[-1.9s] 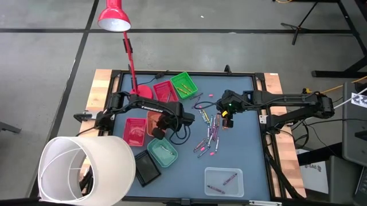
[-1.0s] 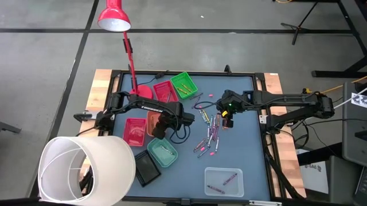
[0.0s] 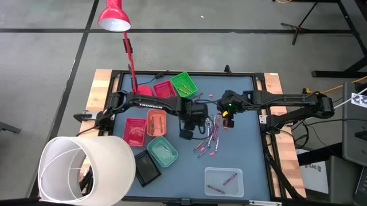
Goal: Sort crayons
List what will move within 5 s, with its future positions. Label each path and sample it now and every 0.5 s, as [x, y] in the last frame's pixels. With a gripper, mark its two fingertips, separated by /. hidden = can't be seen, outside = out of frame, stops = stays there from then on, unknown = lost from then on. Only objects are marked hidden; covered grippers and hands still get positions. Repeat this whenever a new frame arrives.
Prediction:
robot's left gripper: [196, 124]/[195, 127] [207, 119]/[206, 122] [205, 114]/[204, 117] [205, 115]/[203, 118] [202, 116]/[201, 119] [203, 116]/[202, 119] [202, 116]/[200, 119] [196, 121]/[196, 122] [194, 125]/[194, 125] [186, 135]/[186, 135] [171, 140]/[170, 141]

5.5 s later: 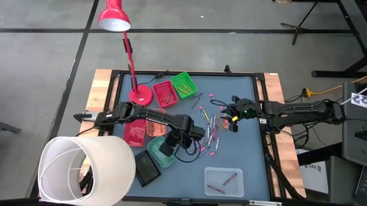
robot's left gripper: [170, 144]/[169, 144] [169, 142]/[169, 142] [173, 145]/[173, 145] [167, 150]/[167, 150] [167, 147]/[166, 149] [173, 140]/[171, 144] [198, 124]/[197, 127] [199, 103]/[200, 106] [195, 104]/[196, 106] [192, 106]/[194, 108] [194, 108]/[194, 109]

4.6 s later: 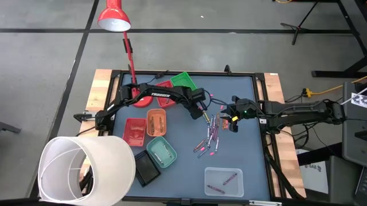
purple crayon: hidden hidden hidden [228, 98] [237, 92] [242, 98] [242, 107] [242, 107] [243, 108] [243, 111] [240, 119]
robot's left gripper: [192, 106]/[194, 108] [194, 108]/[194, 109] [206, 107]/[206, 107] [223, 103]/[223, 103] [233, 97]/[233, 97] [238, 102]/[238, 102] [239, 109]/[239, 109] [239, 109]/[239, 109] [239, 109]/[239, 109] [237, 112]/[237, 115] [225, 112]/[225, 115]
robot's right gripper: [220, 117]/[221, 113] [220, 117]/[221, 113] [221, 115]/[222, 111] [235, 103]/[236, 99] [244, 97]/[246, 93] [243, 102]/[244, 98] [243, 107]/[243, 102] [243, 110]/[243, 104] [243, 109]/[243, 107] [243, 110]/[243, 109] [242, 117]/[242, 117]

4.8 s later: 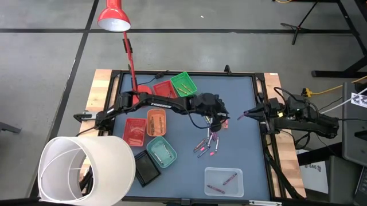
purple crayon: [243, 116] [235, 125] [231, 151] [236, 175] [232, 177] [230, 175] [228, 173] [227, 177] stops
robot's left gripper: [229, 114]/[230, 118] [221, 106]/[222, 110] [217, 107]/[217, 110] [215, 108]/[216, 111] [214, 102]/[215, 106] [209, 91]/[210, 94] [213, 80]/[214, 83] [212, 79]/[213, 82] [214, 78]/[215, 81] [207, 84]/[208, 87] [206, 90]/[207, 93]
robot's right gripper: [244, 115]/[244, 114] [235, 124]/[235, 123] [229, 149]/[229, 149] [233, 172]/[232, 171] [232, 174]/[231, 173] [230, 173]/[229, 171] [230, 173]/[229, 171] [230, 174]/[229, 169] [231, 174]/[229, 169] [229, 171]/[227, 165] [228, 169]/[226, 164]

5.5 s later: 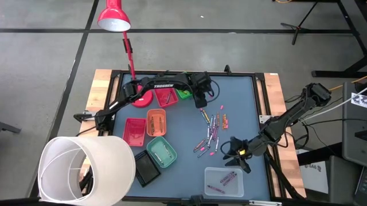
robot's left gripper: [204, 94]/[205, 97] [205, 91]/[205, 94] [201, 91]/[201, 95] [183, 93]/[184, 96] [176, 98]/[177, 101] stops
robot's right gripper: [225, 165]/[223, 159] [218, 137]/[218, 131] [214, 110]/[215, 105] [204, 100]/[205, 96] [198, 96]/[199, 91] [198, 97]/[199, 92] [197, 96]/[198, 91] [197, 100]/[198, 95] [196, 98]/[198, 93] [196, 99]/[198, 94] [197, 103]/[198, 99]

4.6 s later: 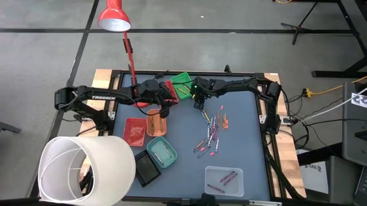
dark purple crayon: [196, 96] [197, 96] [198, 96] [199, 96] [200, 96] [204, 101] hidden hidden [225, 178] stops
robot's right gripper: [196, 99]/[198, 94] [197, 105]/[198, 100] [198, 105]/[199, 100] [199, 105]/[199, 104] [201, 106]/[202, 105] [208, 117]/[208, 117] [222, 151]/[222, 150] [231, 176]/[230, 175] [227, 178]/[227, 176] [227, 179]/[226, 173] [225, 176]/[225, 170]

